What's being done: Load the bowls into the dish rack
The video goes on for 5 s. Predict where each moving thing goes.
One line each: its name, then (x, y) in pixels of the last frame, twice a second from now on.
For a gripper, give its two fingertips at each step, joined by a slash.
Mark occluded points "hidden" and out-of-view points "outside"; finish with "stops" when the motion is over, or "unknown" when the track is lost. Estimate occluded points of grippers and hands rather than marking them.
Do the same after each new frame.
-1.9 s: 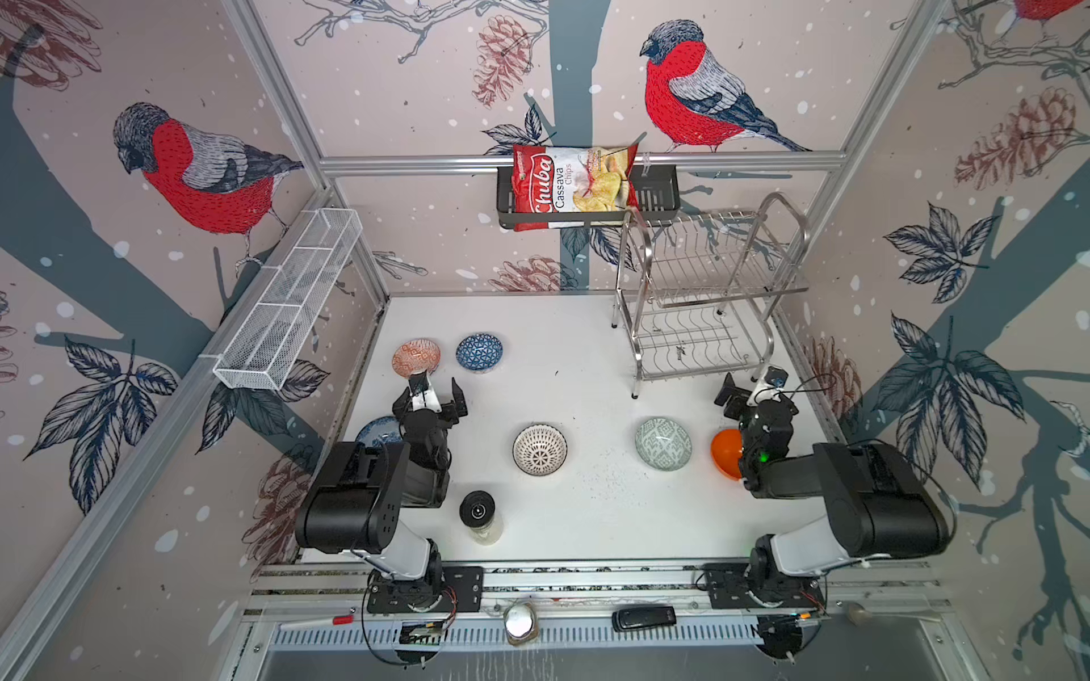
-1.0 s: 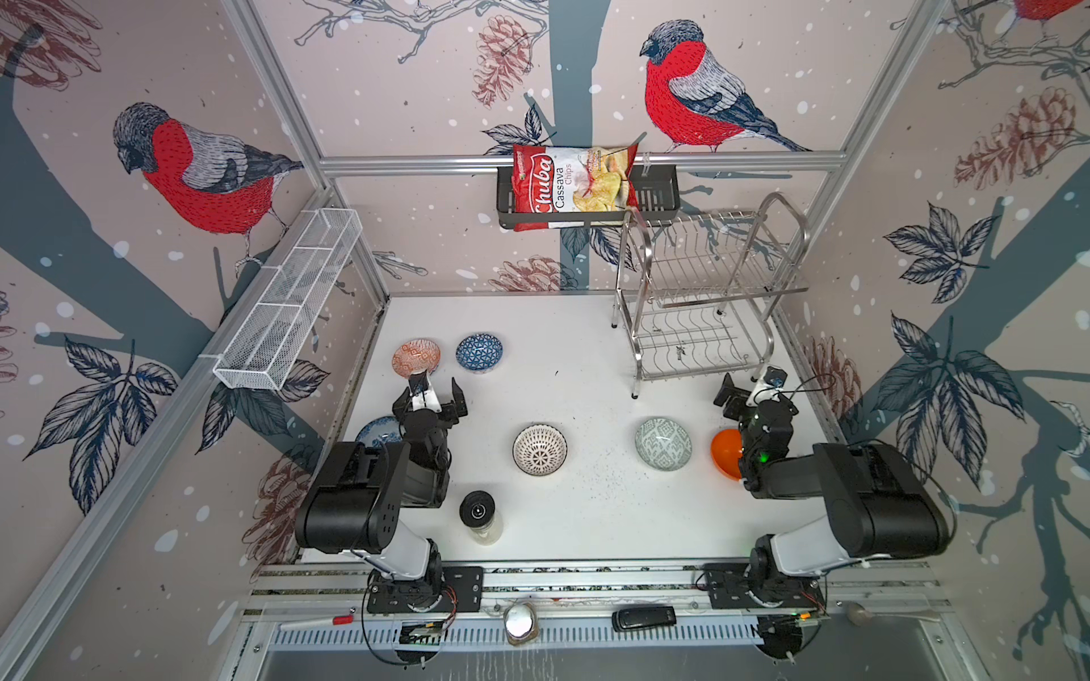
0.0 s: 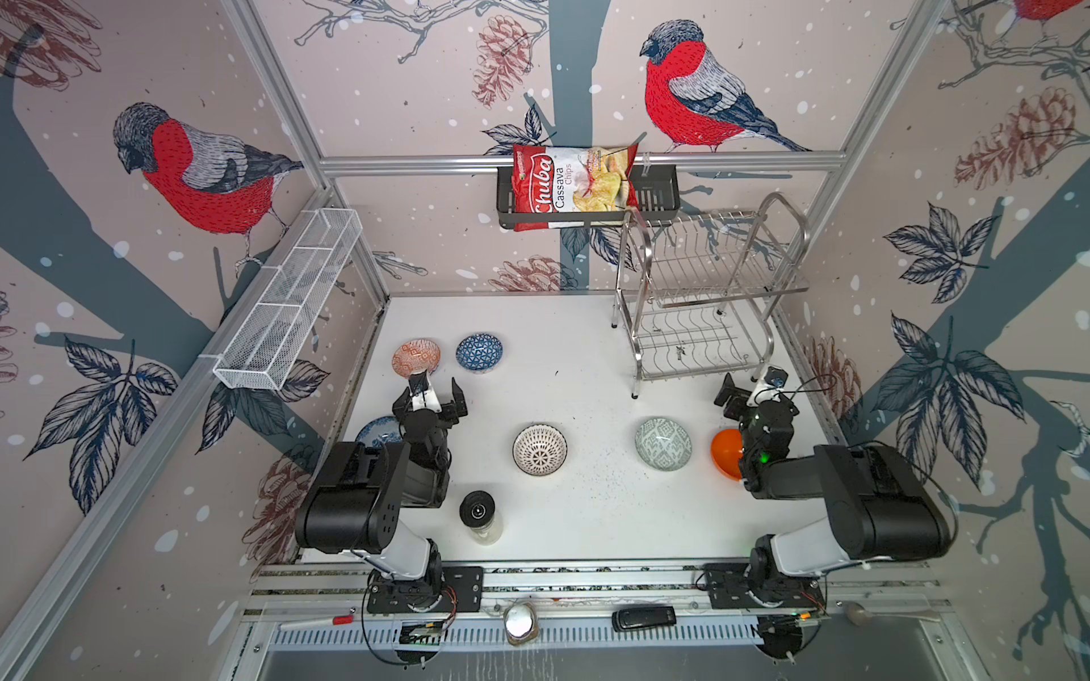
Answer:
robot's left gripper: (409, 389)/(452, 381) (393, 373)/(438, 359) (398, 373)/(439, 353) (442, 390)/(479, 368) (499, 401)/(537, 386) (557, 374)/(593, 363) (613, 352)/(647, 347) (632, 347)/(652, 344) (630, 349)/(634, 349) (620, 353)/(626, 353) (604, 351)/(610, 350)
robot's right gripper: (728, 376)/(770, 388) (757, 342)/(800, 365) (759, 354)/(799, 382) (716, 374)/(758, 395) (678, 402)/(720, 415) (708, 366)/(747, 387) (725, 386)/(759, 414) (734, 395)/(769, 425) (742, 399)/(776, 431) (758, 393)/(792, 426) (763, 379)/(796, 405)

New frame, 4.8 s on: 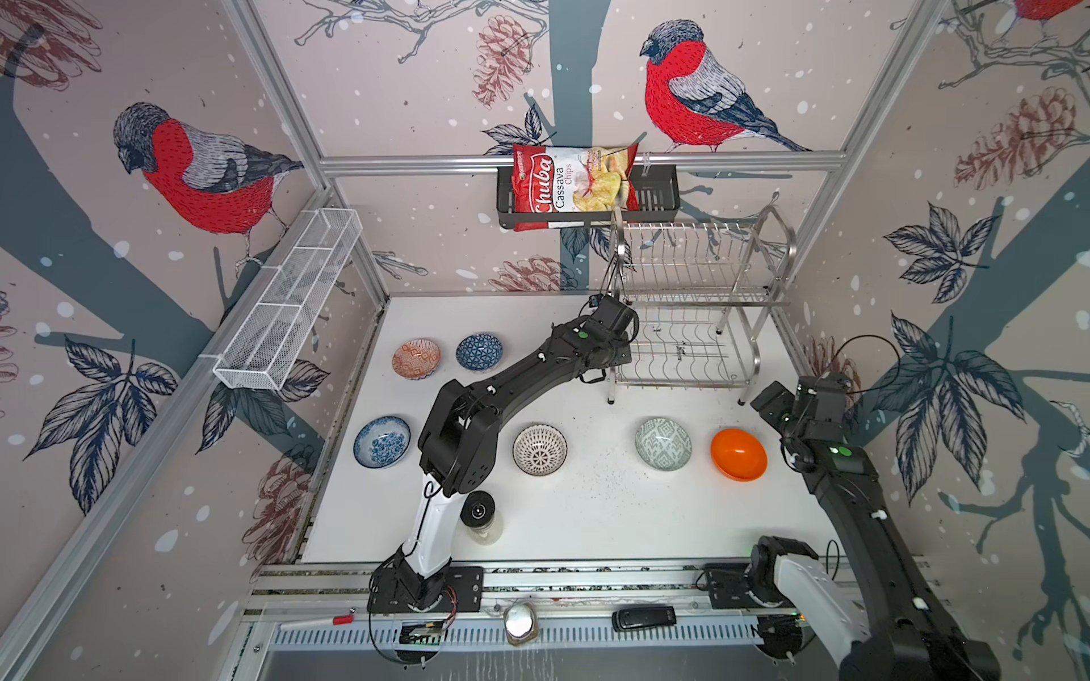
two-tier metal dish rack: (695, 303) (685, 303) (679, 303) (677, 302) (664, 301) (632, 300) (603, 301) stops
robot's left gripper: (611, 350)/(617, 349) (598, 354)/(604, 353) (597, 354)/(603, 353) (595, 354)/(601, 353) (582, 349)/(588, 348) (553, 351)/(559, 350) (525, 351)/(531, 349) (521, 351)/(526, 350) (523, 351)/(529, 350) (514, 359)/(534, 353) (502, 359)/(542, 347)
robot's right gripper: (766, 391)/(800, 421) (748, 367)/(777, 387) (731, 352)/(752, 365) (730, 355)/(739, 360) (717, 353)/(723, 354) (692, 345)/(698, 346) (665, 348)/(671, 349) (659, 348)/(665, 348) (661, 348)/(667, 348) (660, 344)/(668, 345) (661, 338)/(681, 341)

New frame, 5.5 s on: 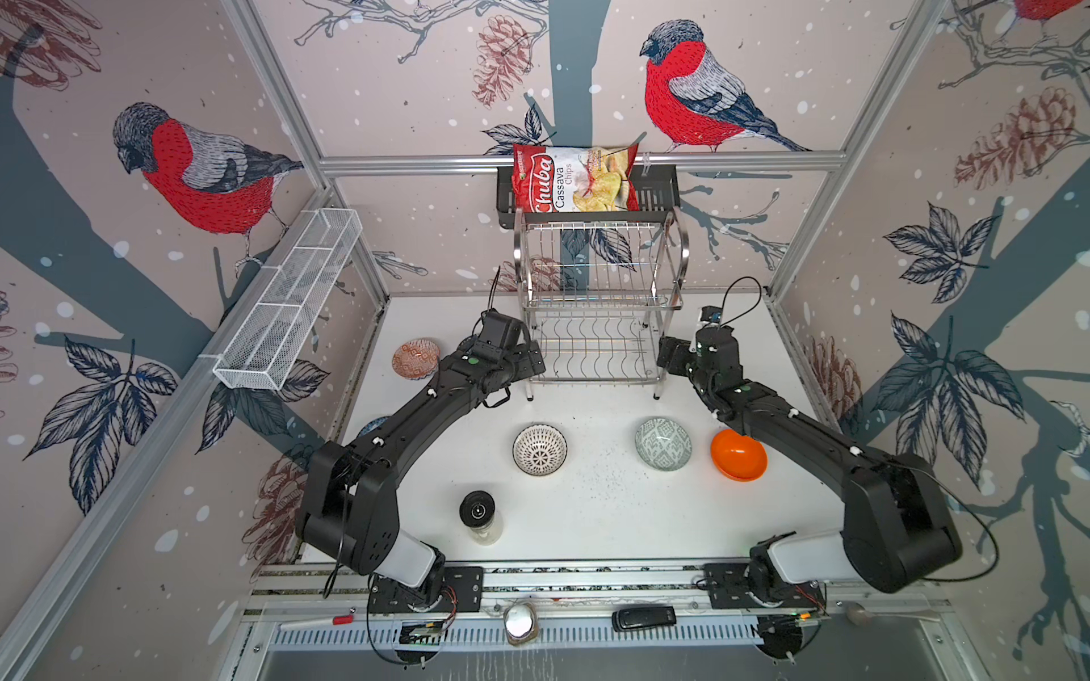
white lattice-patterned bowl: (540, 449) (540, 449) (540, 449) (544, 449) (553, 448) (573, 443) (583, 443) (584, 443) hidden hidden hidden
robot's left gripper: (498, 369)/(537, 356) (490, 398)/(530, 384) (488, 429)/(523, 417) (506, 450)/(525, 445) (521, 457)/(533, 454) (544, 441)/(551, 440) (555, 433)/(564, 431) (502, 407)/(537, 393) (468, 427)/(507, 407) (454, 432)/(494, 410) (458, 435)/(497, 414)
robot's right gripper: (661, 340)/(697, 346) (668, 356)/(707, 367) (654, 386)/(695, 399) (639, 403)/(680, 413) (635, 404)/(676, 412) (635, 405)/(676, 413) (628, 400)/(669, 408) (601, 403)/(643, 408) (554, 436)/(593, 430) (544, 450)/(569, 443) (552, 451)/(566, 448)

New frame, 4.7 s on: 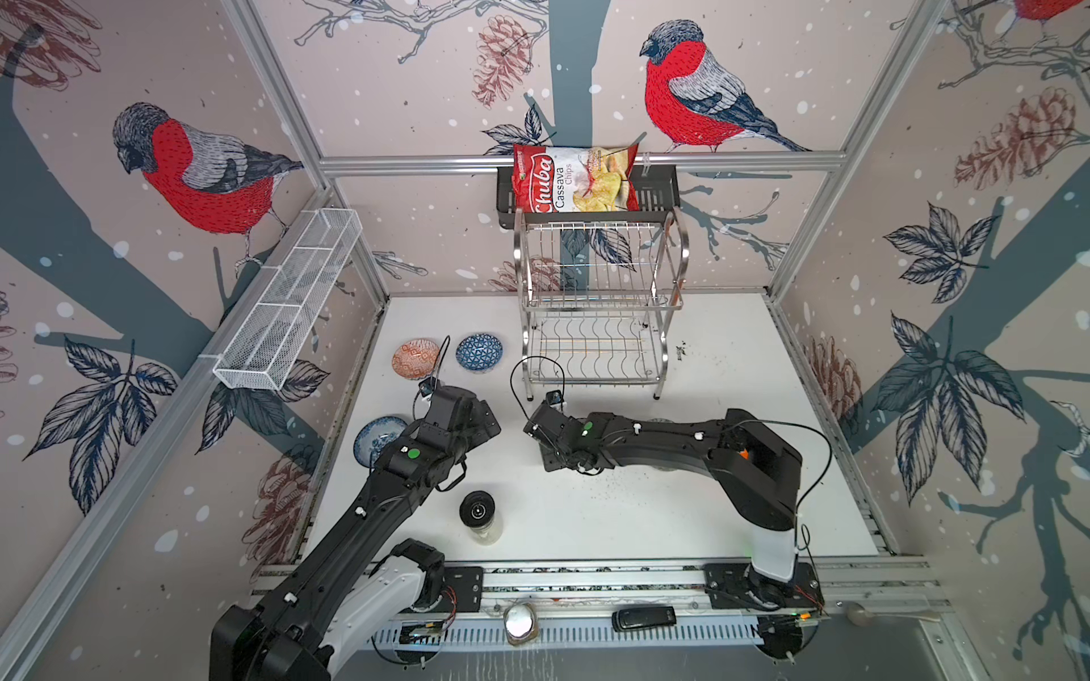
white lattice-patterned bowl: hidden hidden hidden hidden (583, 402) (569, 380) (565, 364) (560, 347) (552, 333) (547, 326) (546, 322)
robot's left gripper: (450, 435)/(489, 413) (465, 434)/(503, 414) (476, 437)/(512, 417) (491, 422)/(525, 402) (494, 412)/(528, 393) (496, 408)/(531, 389) (497, 410)/(532, 393) (499, 406)/(534, 389) (503, 396)/(537, 379) (513, 379)/(543, 363) (510, 371)/(540, 355)
robot's right gripper: (547, 451)/(566, 446) (557, 444)/(564, 442) (560, 442)/(565, 440) (570, 431)/(573, 431) (574, 397)/(576, 397) (560, 373)/(561, 373) (561, 353)/(562, 354) (560, 336)/(561, 337) (554, 320)/(555, 322) (552, 315)/(553, 316) (550, 307)/(551, 308)

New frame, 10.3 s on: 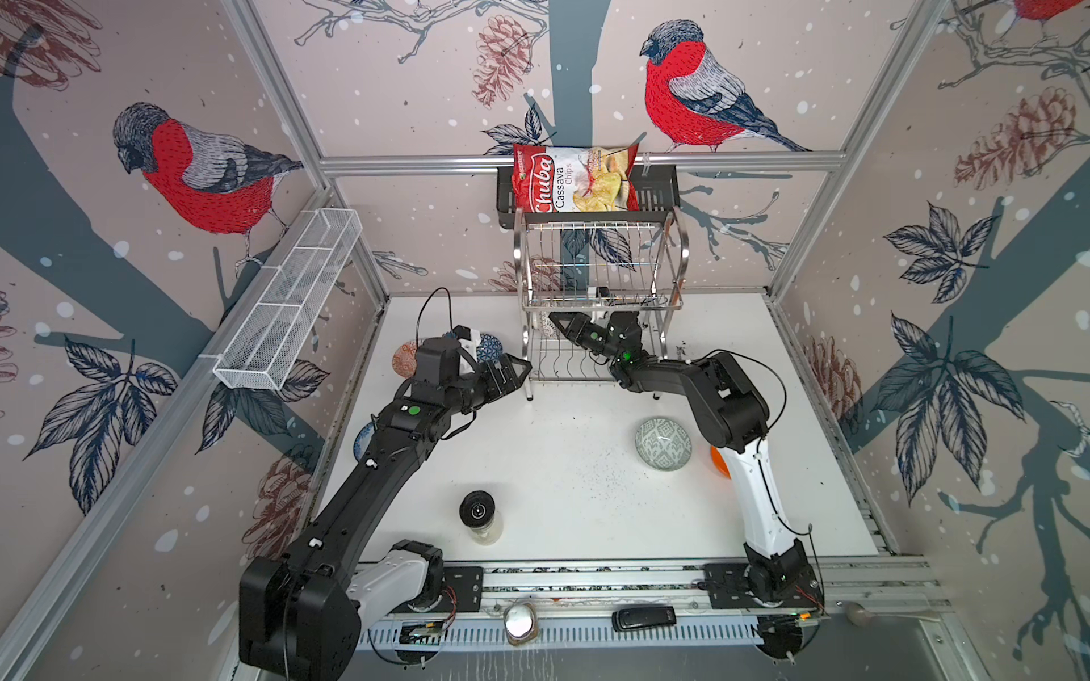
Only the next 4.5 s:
grey-green patterned bowl: (663, 443) (663, 443) (663, 443) (663, 443) (663, 443) (663, 443) (663, 443) (663, 443) (634, 437) (598, 430)
robot's left gripper: (500, 382)/(530, 365) (499, 393)/(528, 375) (498, 392)/(527, 375) (494, 398)/(522, 381) (497, 403)/(525, 385) (524, 408)/(554, 395) (546, 409)/(578, 400) (550, 406)/(583, 398) (541, 406)/(575, 396) (525, 411)/(557, 396)
robot's right gripper: (549, 315)/(553, 318) (554, 322)/(558, 328) (558, 333)/(564, 340) (567, 346)/(575, 353) (576, 355)/(596, 362) (615, 376)/(649, 386) (666, 419)/(700, 434) (676, 441)/(697, 452) (664, 437)/(666, 438) (616, 431)/(619, 432)

